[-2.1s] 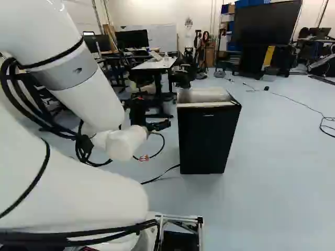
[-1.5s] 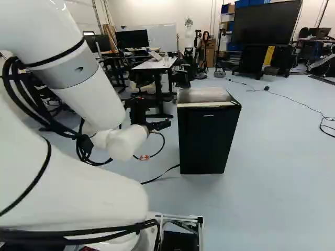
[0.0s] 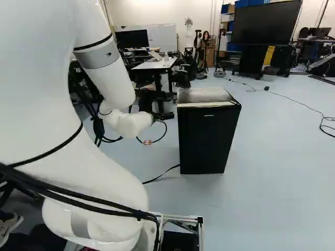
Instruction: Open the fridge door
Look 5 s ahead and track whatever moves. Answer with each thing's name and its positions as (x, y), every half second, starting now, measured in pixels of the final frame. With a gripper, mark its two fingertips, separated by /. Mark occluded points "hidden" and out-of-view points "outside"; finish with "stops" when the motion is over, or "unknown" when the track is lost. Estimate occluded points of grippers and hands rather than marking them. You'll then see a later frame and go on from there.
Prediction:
robot's right gripper: (151, 111)/(172, 113) (153, 109)/(173, 113) (154, 108)/(173, 113) (155, 105)/(173, 112) (160, 106)/(176, 114) (166, 109)/(180, 118) (171, 112)/(183, 123) (172, 114)/(183, 126) (169, 112)/(179, 125) (169, 110)/(178, 122) (169, 110)/(179, 122)

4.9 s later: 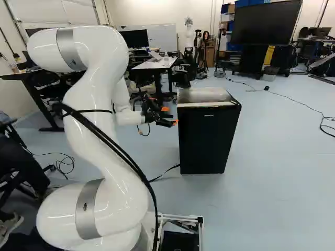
black mini fridge door: (207, 138) (207, 138) (207, 138) (207, 138) (207, 138) (207, 138) (208, 141) (212, 146) (215, 151) (219, 155) (221, 156)
robot's right gripper: (169, 110)/(179, 122) (169, 112)/(179, 120) (169, 112)/(179, 120) (170, 111)/(181, 119) (174, 111)/(184, 120) (177, 112)/(186, 121) (184, 115)/(192, 126) (191, 128)/(195, 142) (196, 144)/(194, 162) (199, 147)/(195, 165) (201, 145)/(197, 163)

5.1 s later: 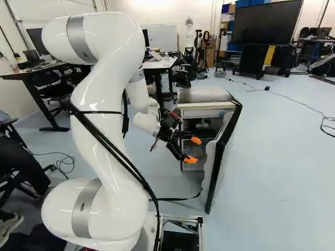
black mini fridge door: (221, 156) (221, 156) (221, 156) (221, 156) (225, 157) (232, 159) (241, 161) stops
robot's right gripper: (201, 145)/(197, 163) (203, 140)/(198, 158) (208, 136)/(203, 154) (218, 136)/(211, 153) (228, 135)/(219, 153) (240, 135)/(229, 153) (251, 135)/(238, 153) (250, 135)/(239, 153) (243, 135)/(235, 153) (234, 135)/(229, 154) (224, 135)/(224, 153)

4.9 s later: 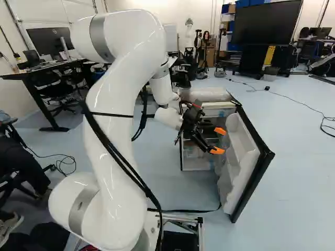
robot's right gripper: (226, 135)/(225, 153) (215, 134)/(218, 152) (211, 134)/(216, 151) (209, 132)/(216, 148) (206, 127)/(215, 143) (200, 121)/(213, 136) (189, 116)/(205, 127) (175, 113)/(194, 121) (162, 113)/(183, 119) (152, 116)/(175, 119) (146, 119)/(169, 120)

